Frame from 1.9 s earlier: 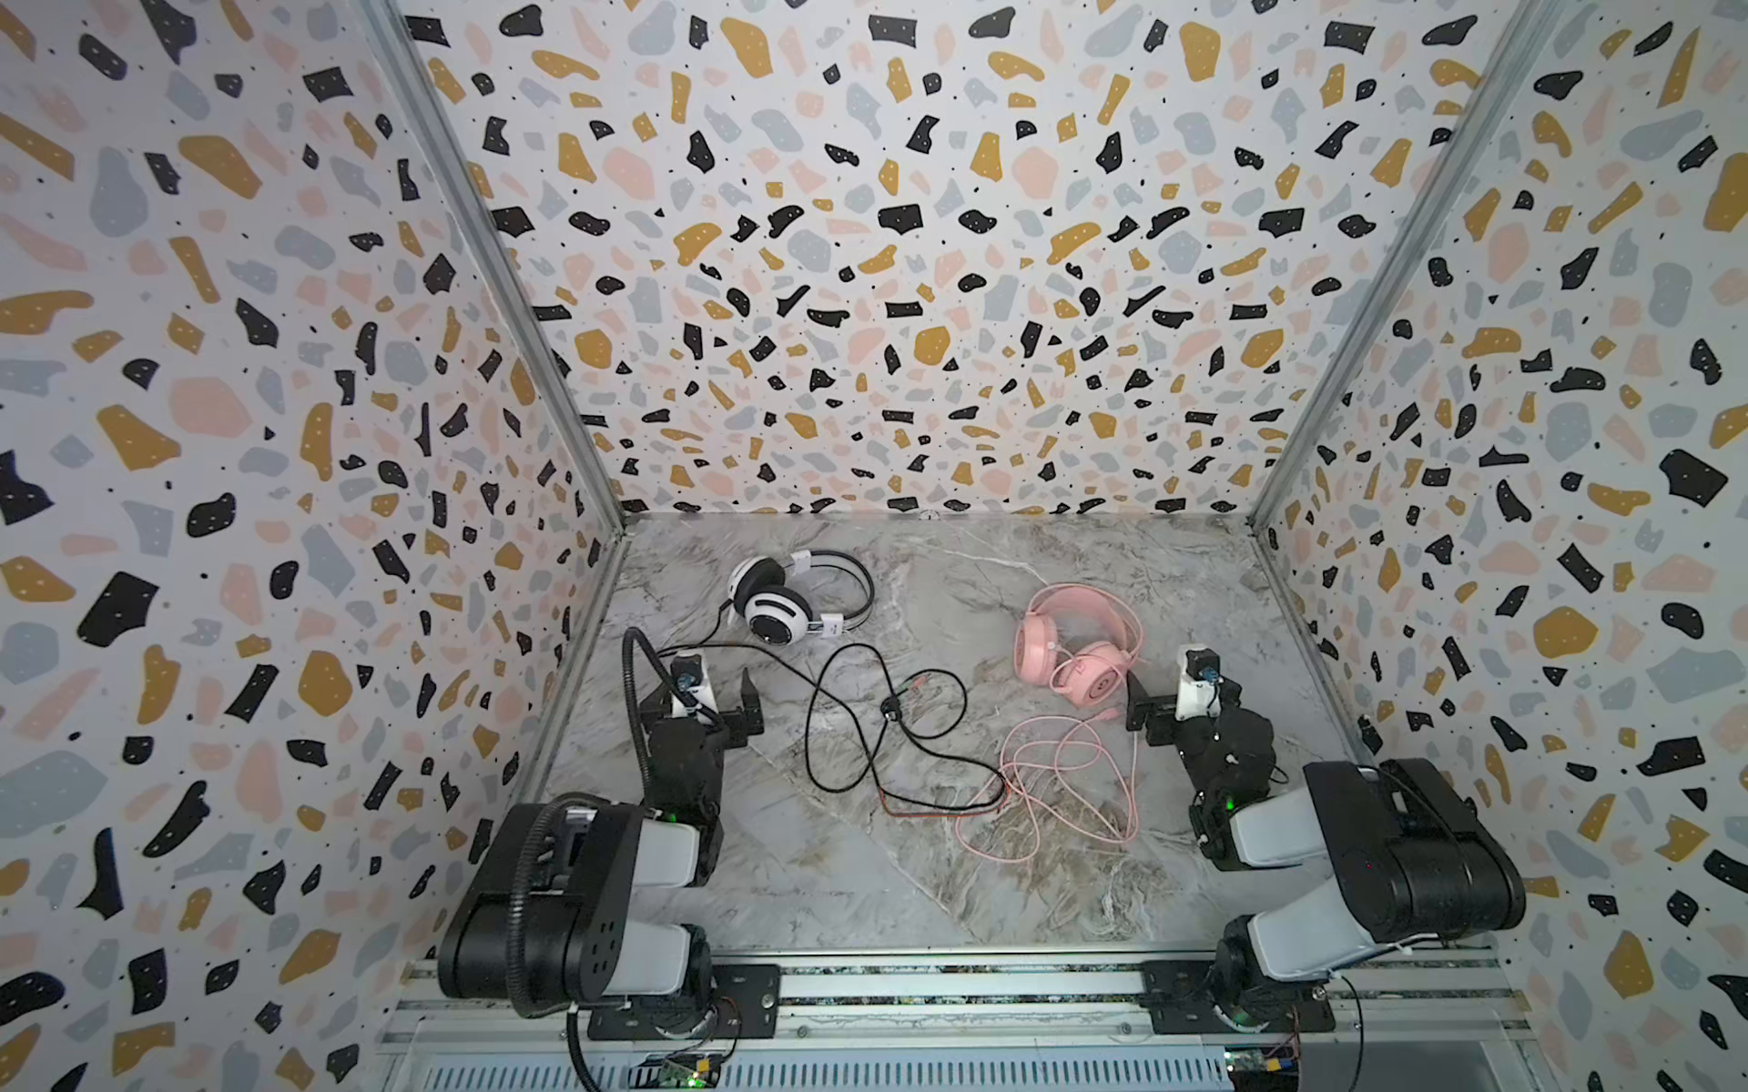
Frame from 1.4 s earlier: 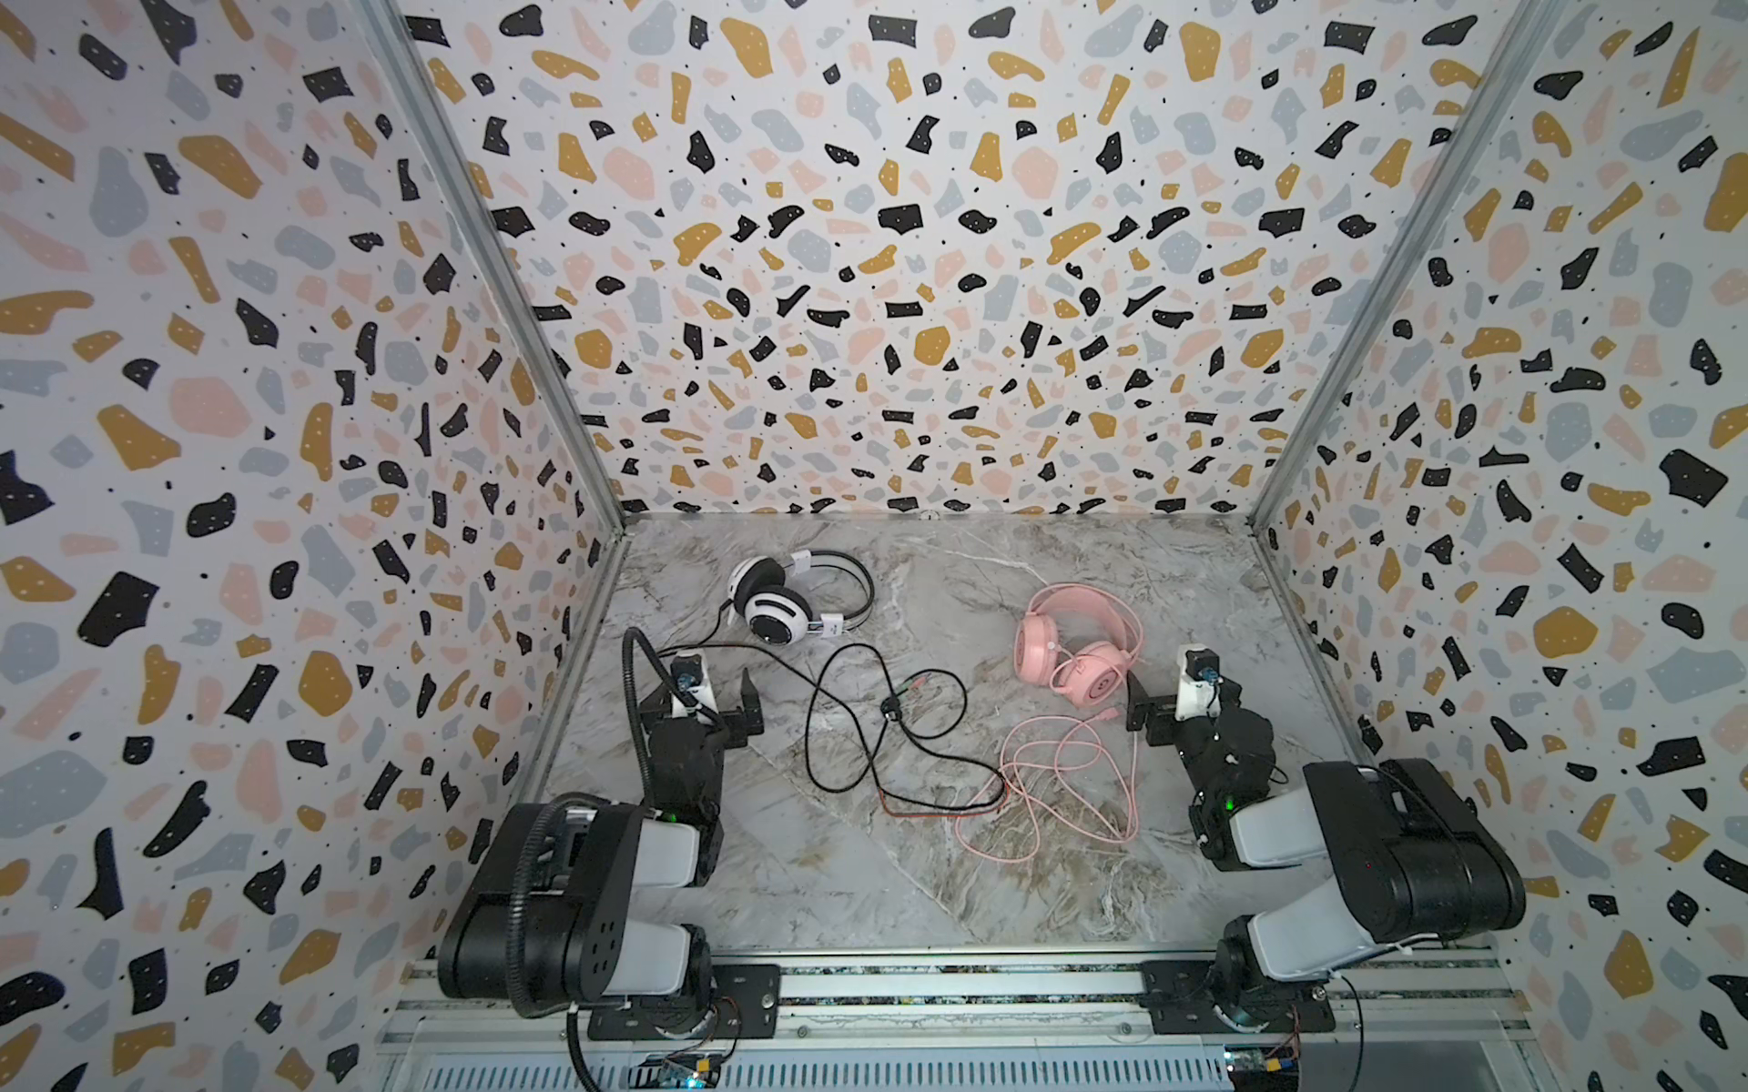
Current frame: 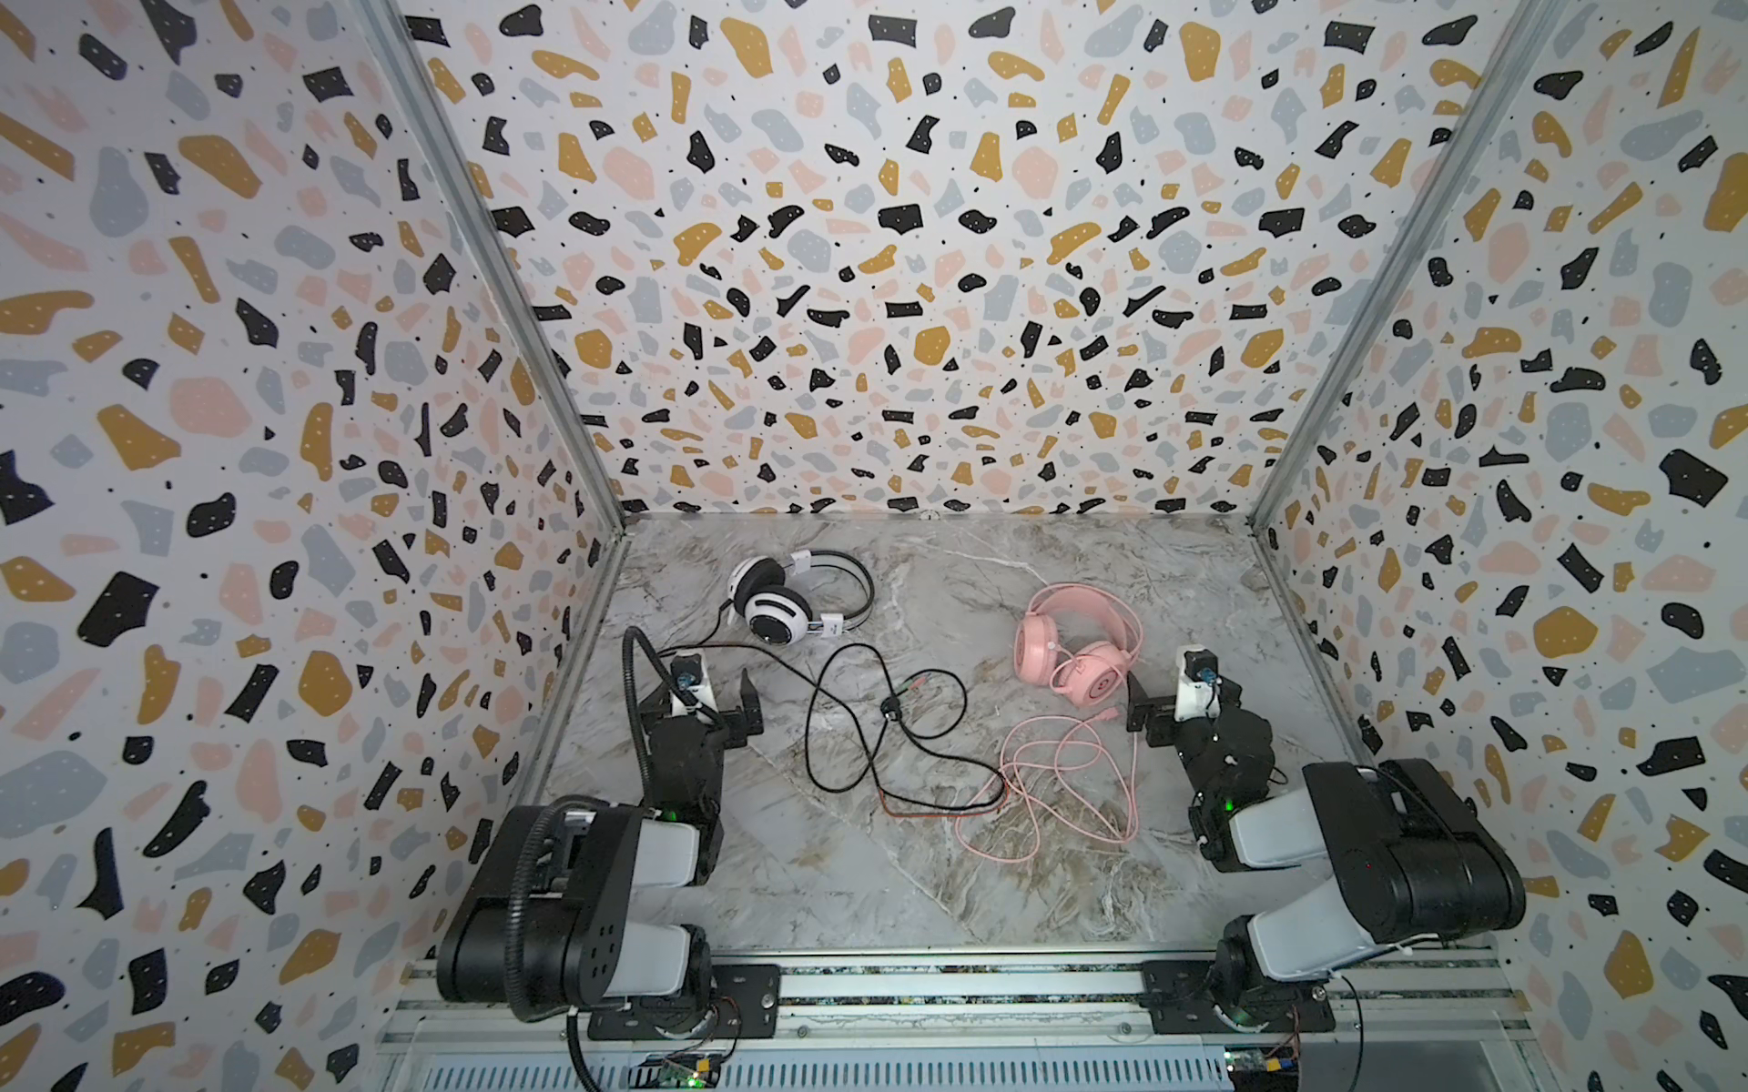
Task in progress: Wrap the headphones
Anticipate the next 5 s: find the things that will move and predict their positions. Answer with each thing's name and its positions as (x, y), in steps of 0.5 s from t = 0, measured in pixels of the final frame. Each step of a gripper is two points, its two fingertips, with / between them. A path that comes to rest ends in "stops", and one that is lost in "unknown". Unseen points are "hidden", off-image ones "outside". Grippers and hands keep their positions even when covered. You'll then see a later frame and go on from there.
pink headphones: (1076, 644) (1076, 644) (1076, 644) (1074, 644) (1069, 646) (1070, 647) (1062, 660) (1033, 701) (1024, 691) stops
robot's left gripper: (670, 682)/(743, 675) (645, 662)/(720, 642) (686, 672)/(748, 648) (755, 671)/(815, 670) (747, 674)/(809, 668) (742, 675)/(805, 667) (745, 675)/(808, 668) (762, 682)/(822, 678) (801, 629)/(863, 633) (928, 587)/(996, 627) (965, 594)/(1012, 651)
robot's right gripper: (1131, 672)/(1196, 664) (1150, 628)/(1217, 630) (1131, 617)/(1171, 633) (1110, 611)/(1148, 627) (1092, 623)/(1131, 632) (1102, 624)/(1146, 630) (1100, 634)/(1118, 636) (1056, 642)/(1064, 640) (1063, 617)/(1072, 614) (1046, 618)/(1053, 614) (1039, 615)/(1047, 611)

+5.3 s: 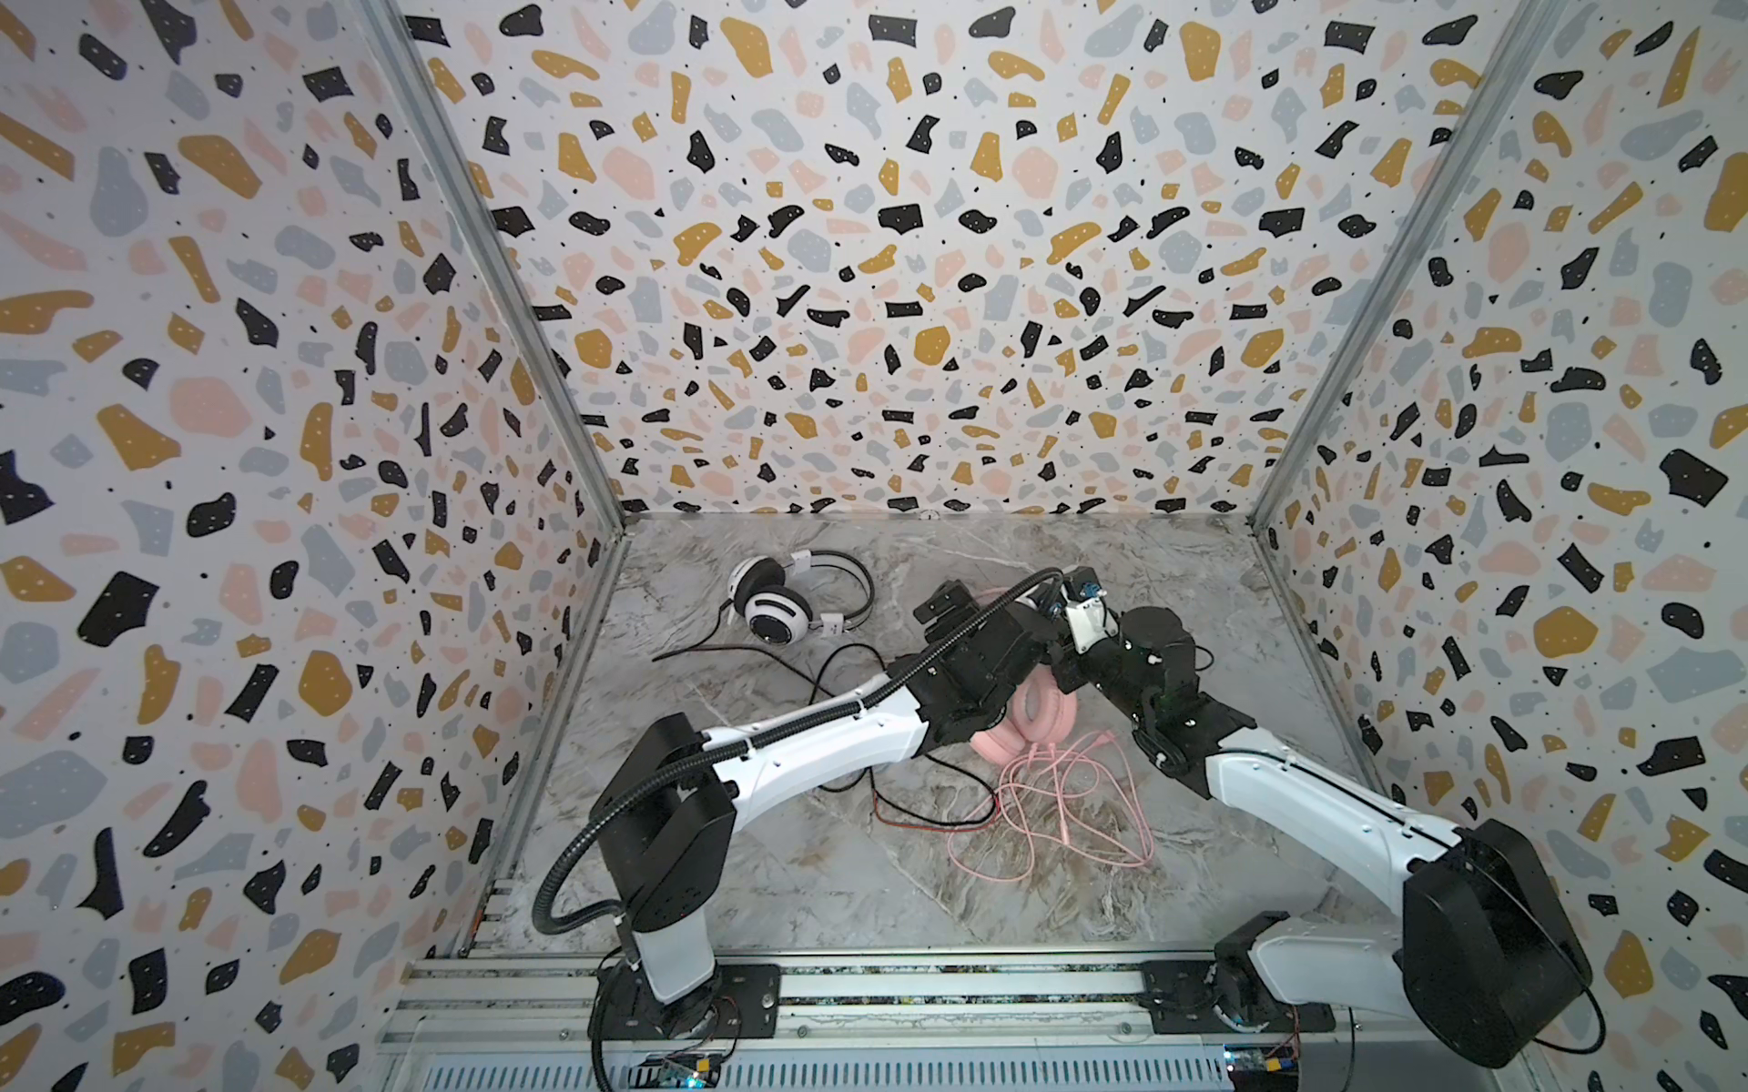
pink headphones: (1022, 685) (1000, 695) (984, 692) (989, 689) (985, 690) (938, 648) (870, 594) (828, 567) (834, 559) (849, 553) (859, 549)
robot's left gripper: (952, 586)/(994, 643) (922, 570)/(971, 624) (930, 580)/(970, 623) (938, 600)/(954, 618) (937, 608)/(940, 612) (862, 590)/(866, 593) (751, 543)/(757, 543) (720, 572)/(725, 571) (739, 568)/(744, 567) (773, 557)/(777, 556) (791, 557)/(795, 556)
robot's right gripper: (1038, 614)/(1046, 610) (1013, 626)/(1020, 621) (1004, 632)/(1011, 626) (1002, 634)/(1008, 628) (996, 636)/(1010, 620) (1017, 625)/(1050, 595) (988, 639)/(1005, 607) (972, 671)/(979, 641) (943, 722)/(950, 698) (901, 742)/(905, 722) (882, 742)/(883, 727)

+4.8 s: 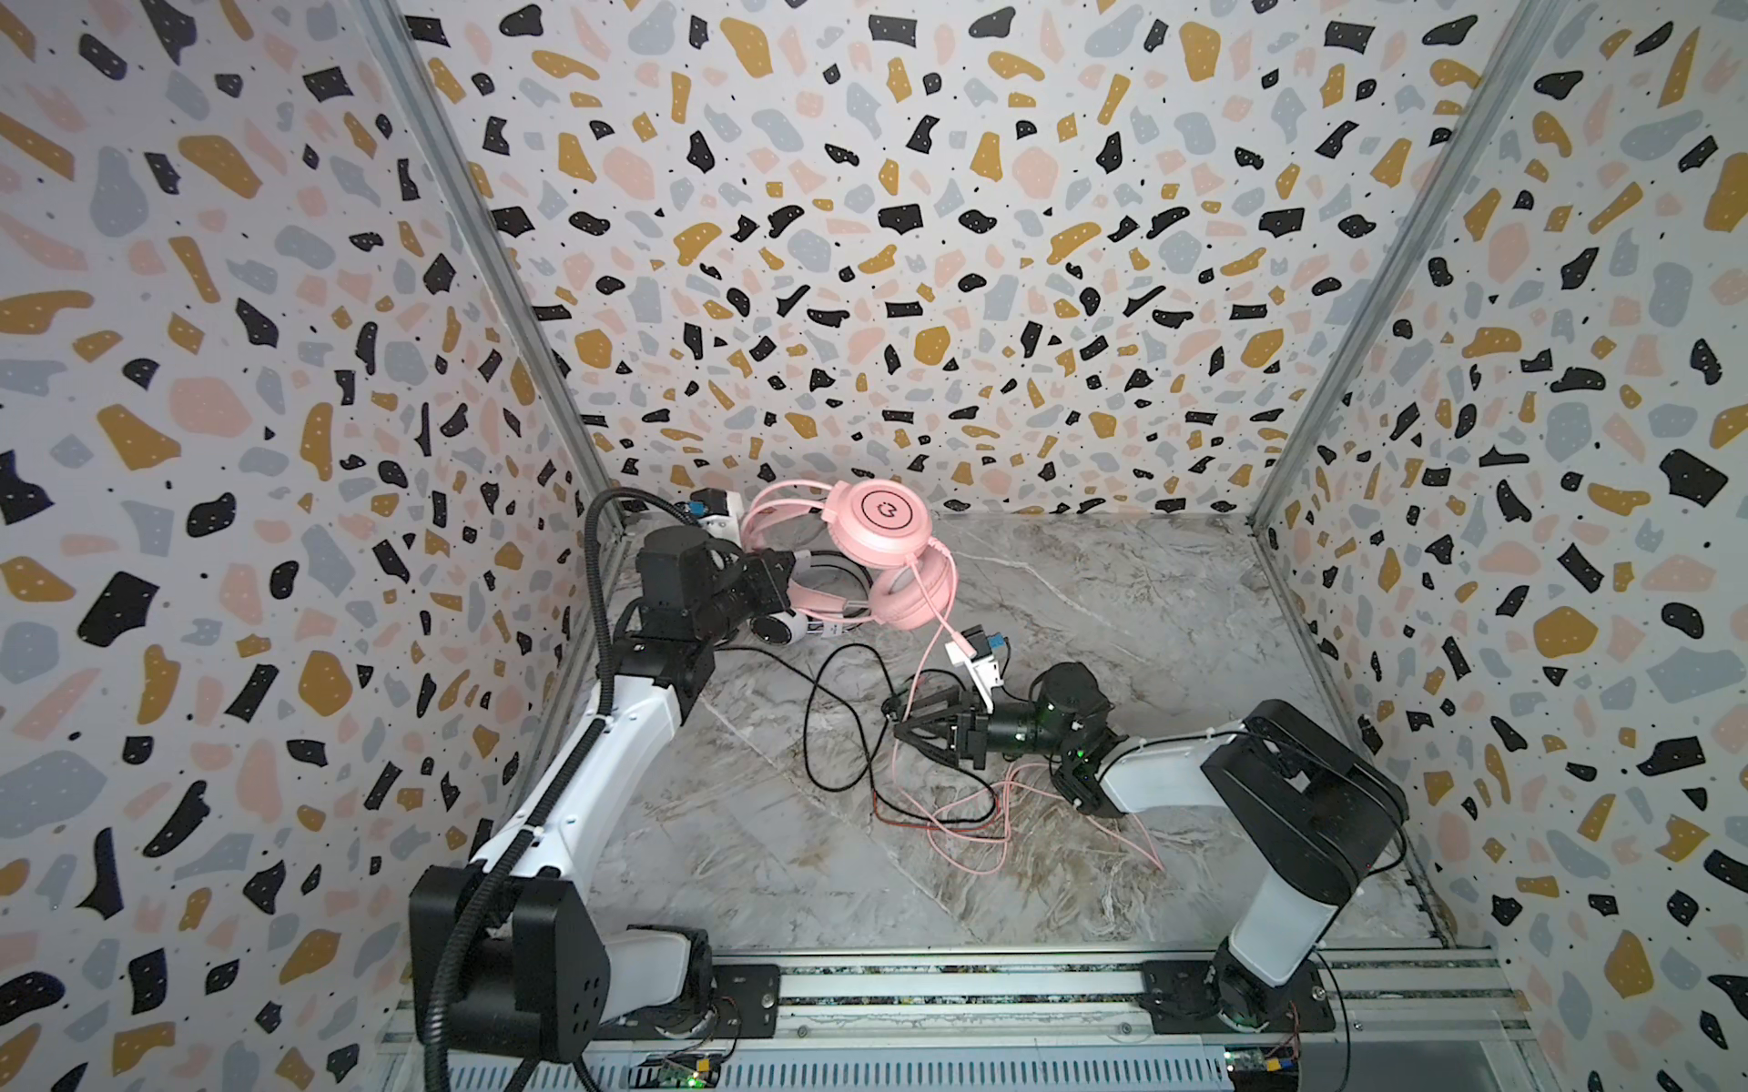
pink headphones: (858, 551) (860, 546) (849, 532) (878, 541) (897, 545) (900, 542) (915, 551) (934, 598) (924, 606) (866, 549) (905, 614)
robot's left gripper: (788, 558)/(792, 557) (798, 550)/(801, 549) (794, 546)/(798, 545) (798, 565)/(801, 563) (857, 568)/(859, 566) (872, 561)/(874, 559) (898, 550)/(899, 548) (900, 585)/(902, 585) (861, 604)/(865, 604) (754, 557)/(759, 556) (788, 587)/(793, 588)
robot's right gripper: (895, 732)/(896, 717) (879, 745)/(880, 737) (920, 741)/(920, 740) (882, 731)/(882, 729) (855, 744)/(856, 743) (882, 718)/(882, 717) (953, 663)/(954, 662) (1018, 631)/(1019, 631) (1025, 609)/(1026, 609) (1049, 611)/(1050, 610) (1014, 592)/(1015, 590)

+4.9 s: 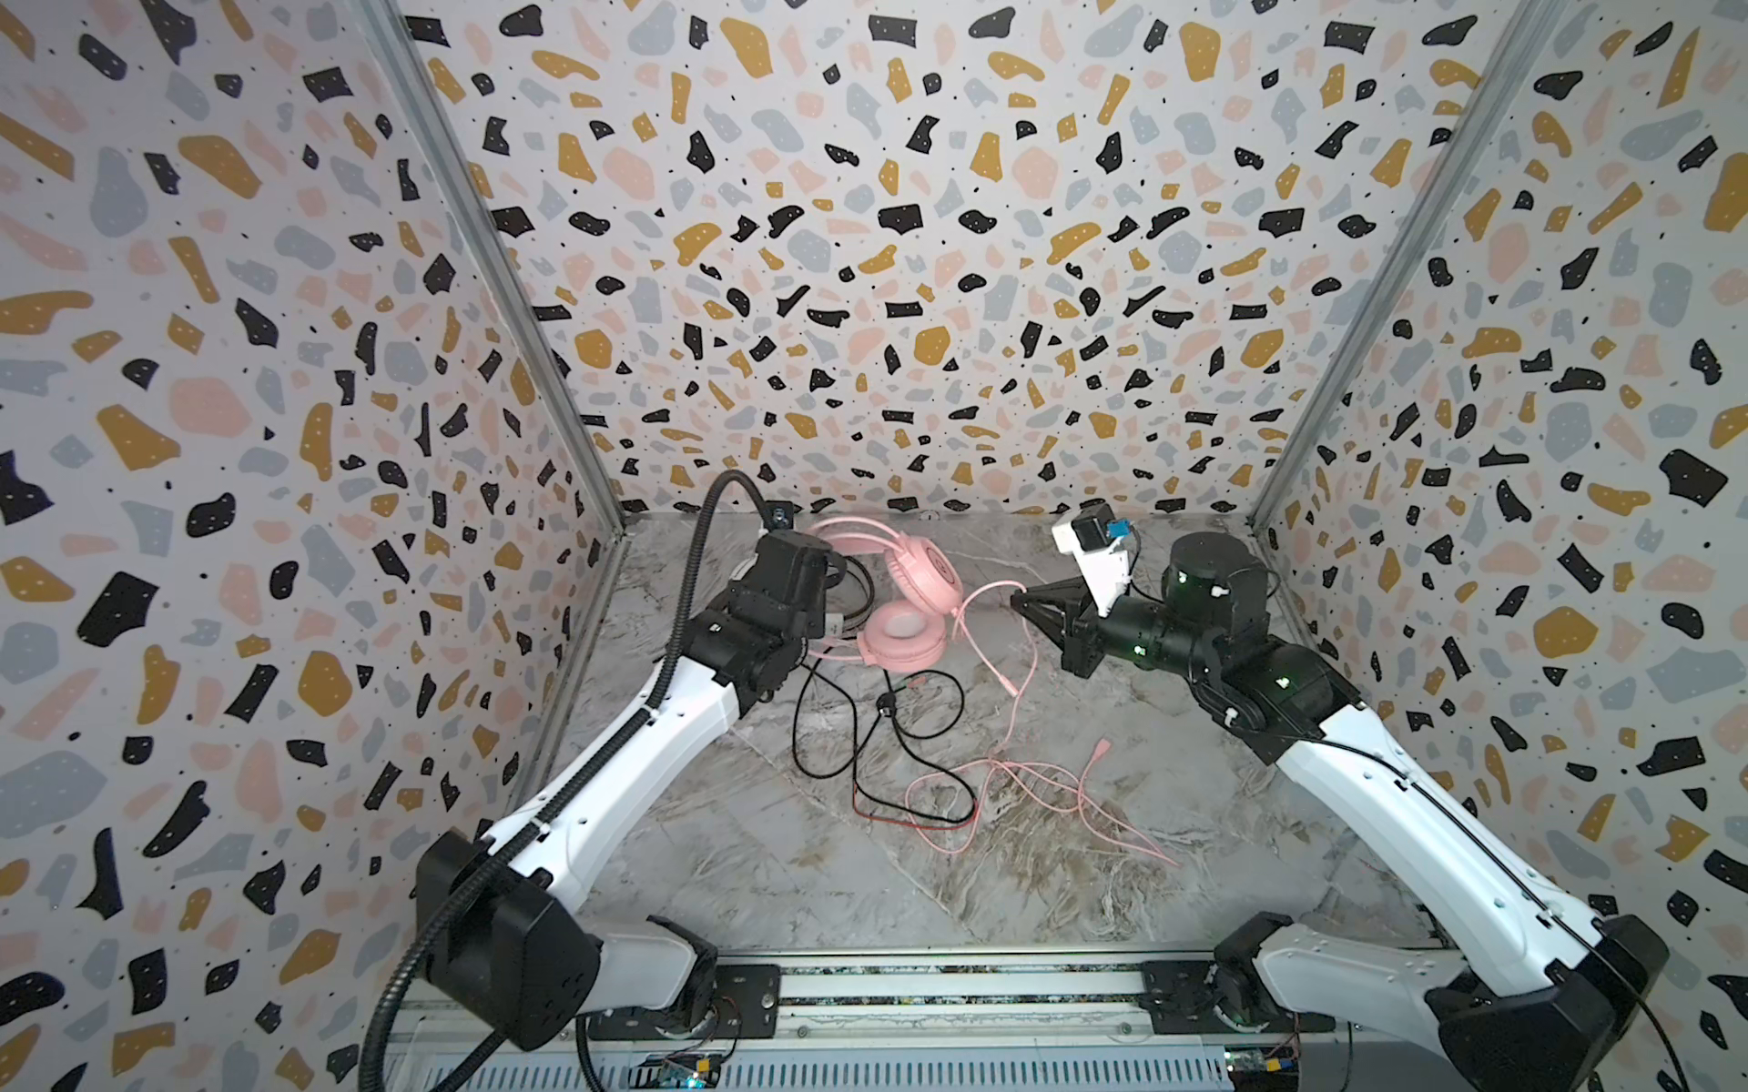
pink headphones: (888, 595) (960, 673) (986, 688) (1021, 688) (1032, 685) (1041, 674) (1052, 633) (1022, 567) (972, 505) (907, 474) (881, 497)
robot's left gripper: (774, 585)/(780, 585) (866, 614)/(870, 616) (899, 626)/(903, 629) (940, 631)/(944, 634) (959, 622)/(962, 625) (977, 596)/(980, 599) (985, 572)/(988, 574) (980, 534)/(983, 535) (885, 498)/(889, 498) (809, 499)/(814, 497) (772, 516)/(777, 513)
robot's right gripper: (1010, 600)/(1011, 599) (1023, 555)/(1025, 554) (993, 571)/(995, 570) (1004, 560)/(1006, 559) (1018, 564)/(1022, 560) (1017, 602)/(1026, 587) (991, 639)/(996, 621) (970, 654)/(972, 647) (980, 680)/(980, 678) (977, 701)/(978, 698) (970, 720)/(971, 718)

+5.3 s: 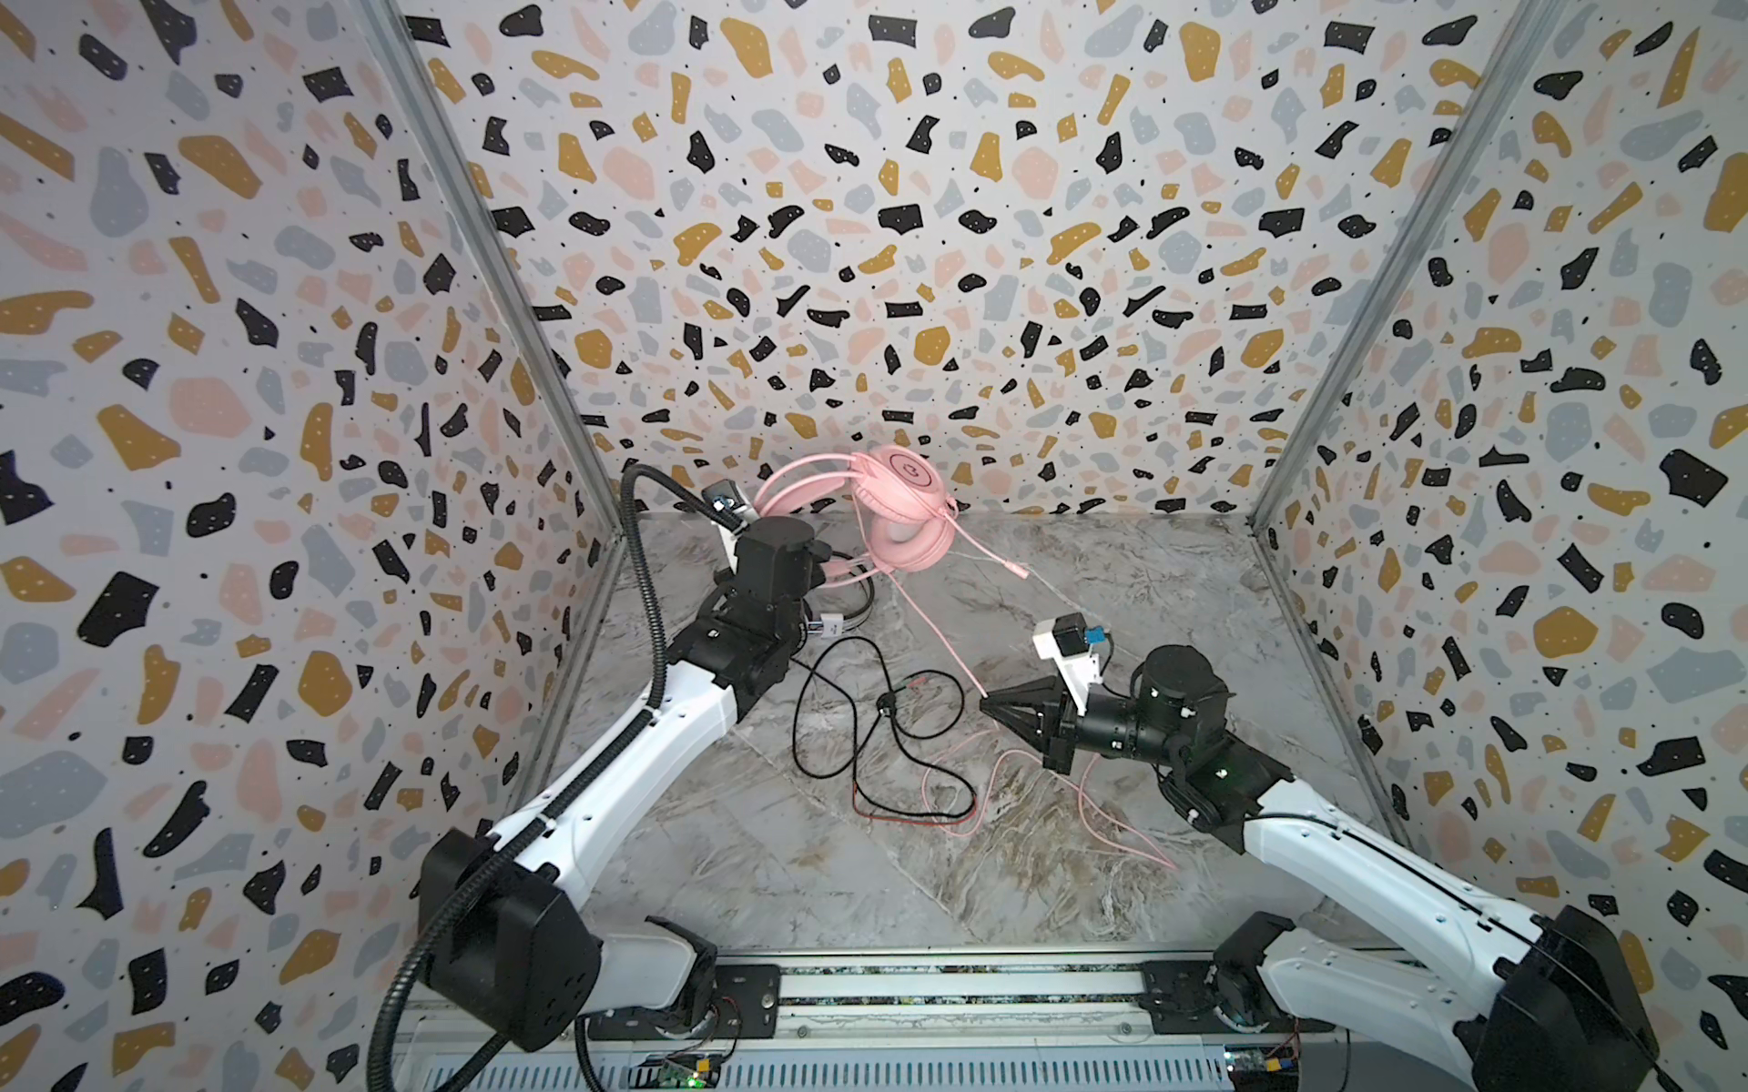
pink headphones: (866, 511) (891, 551) (934, 606) (916, 593) (947, 632) (991, 685) (1027, 718) (1011, 685) (996, 678) (981, 672) (967, 682)
robot's left gripper: (763, 538)/(768, 536) (790, 561)/(795, 560) (832, 577)/(837, 578) (789, 566)/(794, 566) (829, 582)/(834, 584) (906, 622)/(910, 625) (953, 654)/(957, 657) (929, 640)/(933, 643) (881, 628)/(886, 631) (852, 620)/(857, 622) (863, 636)/(869, 639)
robot's right gripper: (978, 707)/(978, 705) (981, 675)/(982, 673) (1024, 621)/(1025, 620) (1042, 621)/(1044, 620) (1049, 609)/(1051, 608) (1032, 598)/(1034, 596) (1024, 595)/(1025, 594) (1067, 590)/(1069, 589) (1071, 601)/(1072, 600) (1068, 605)/(1069, 605) (1078, 588)/(1079, 588)

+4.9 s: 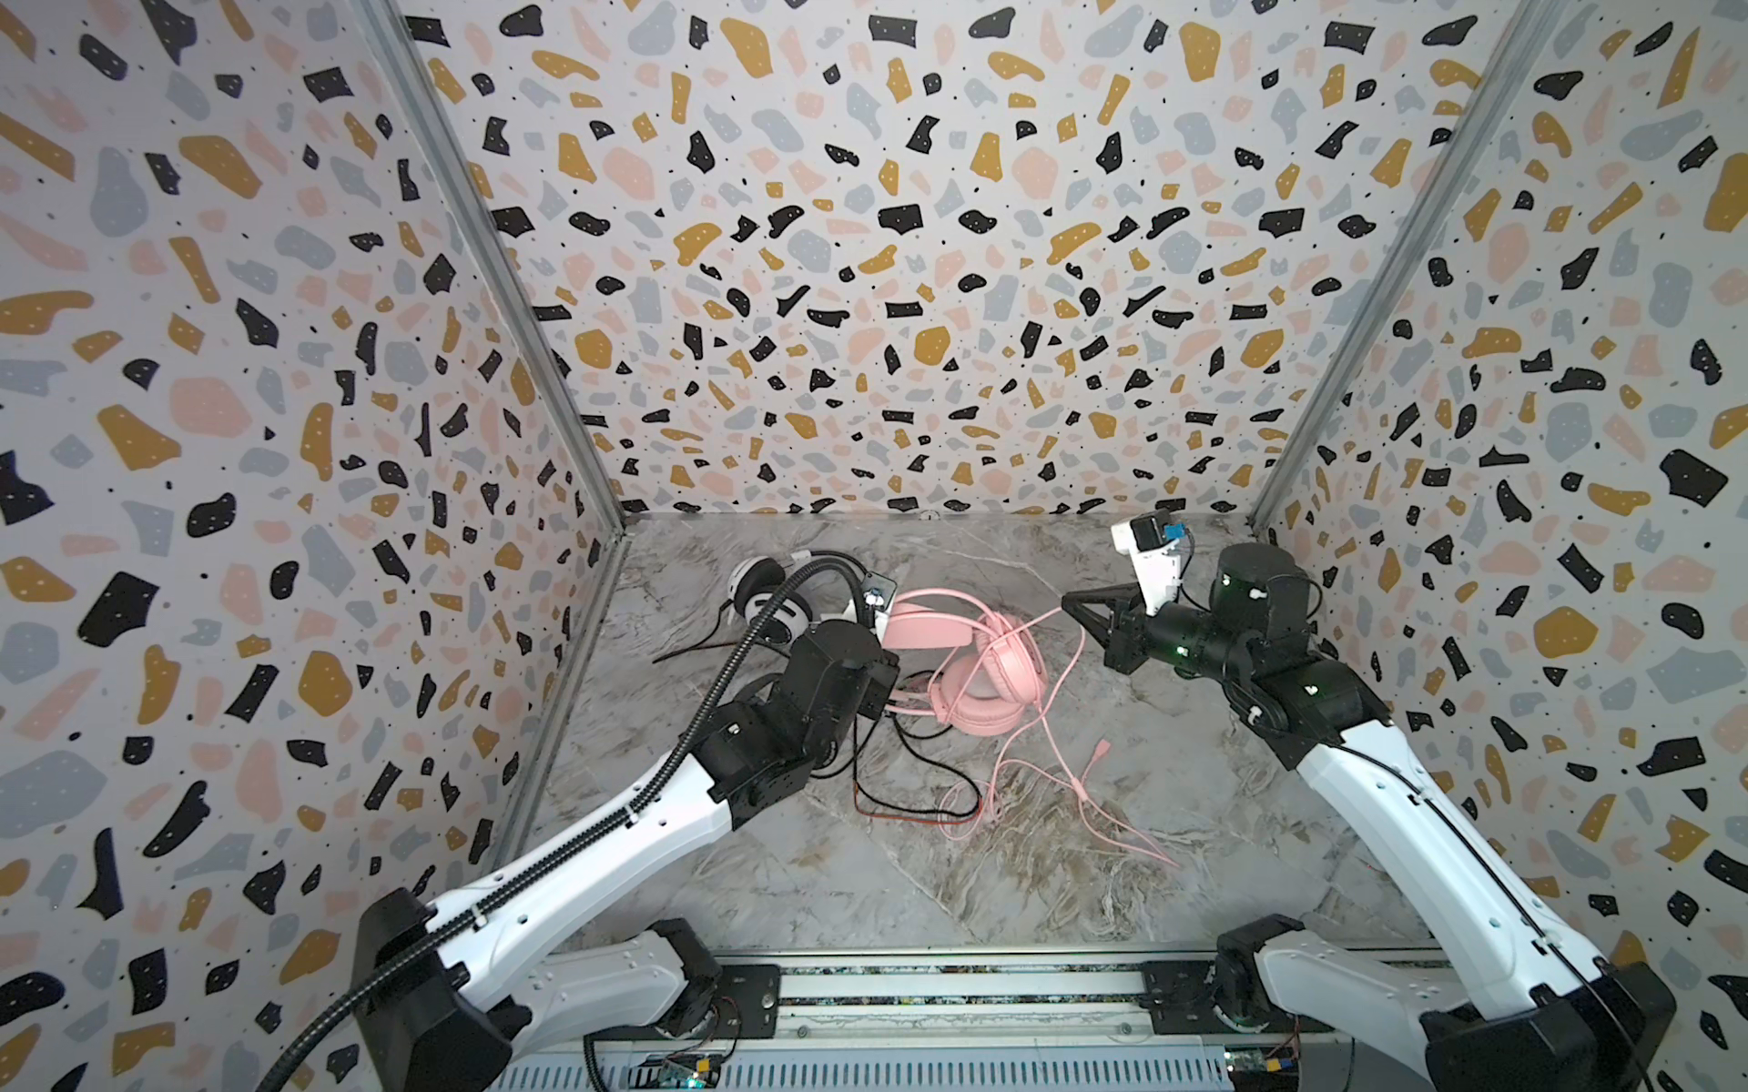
pink headphones: (970, 666) (959, 748) (920, 617) (819, 423) (805, 383) (811, 387) (818, 407) (816, 417) (810, 399) (816, 381) (811, 347)
robot's left gripper: (860, 628)/(866, 630) (872, 660)/(877, 664) (807, 562)/(813, 564) (704, 425)/(710, 424) (693, 397)/(699, 395) (699, 396)/(705, 395) (714, 424)/(719, 422) (705, 435)/(711, 433) (704, 425)/(710, 423) (699, 387)/(705, 386) (692, 363)/(698, 361)
robot's right gripper: (1066, 599)/(1067, 598) (1078, 585)/(1080, 584) (1063, 670)/(1081, 667) (1038, 731)/(1060, 724) (984, 856)/(1012, 837) (968, 917)/(996, 896) (957, 862)/(958, 862) (1086, 693)/(1087, 693) (1089, 647)/(1116, 645) (1008, 726)/(1045, 709) (991, 689)/(1026, 673)

